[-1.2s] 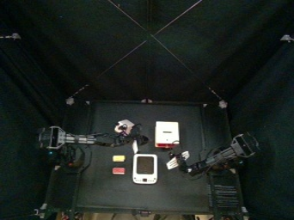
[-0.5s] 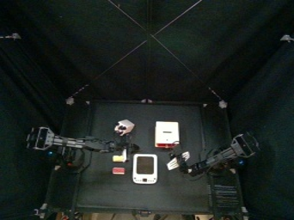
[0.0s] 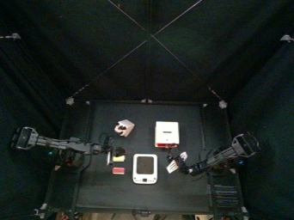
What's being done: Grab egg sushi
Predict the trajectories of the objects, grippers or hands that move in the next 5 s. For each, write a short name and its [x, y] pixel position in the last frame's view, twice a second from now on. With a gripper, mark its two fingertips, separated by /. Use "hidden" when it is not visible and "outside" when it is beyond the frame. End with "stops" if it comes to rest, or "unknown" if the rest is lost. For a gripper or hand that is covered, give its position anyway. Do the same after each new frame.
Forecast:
left gripper: [125, 151]/[125, 153] [122, 158]/[122, 160] [120, 160]/[119, 162] [118, 158]/[118, 162] [117, 155]/[116, 161] [117, 152]/[116, 162] [119, 149]/[117, 163] [120, 149]/[118, 162] [120, 150]/[119, 162] [120, 152]/[119, 161] [120, 154]/[119, 160]
right gripper: [167, 157]/[168, 155] [157, 158]/[157, 157] [154, 160]/[155, 158] [154, 162]/[154, 160] stops

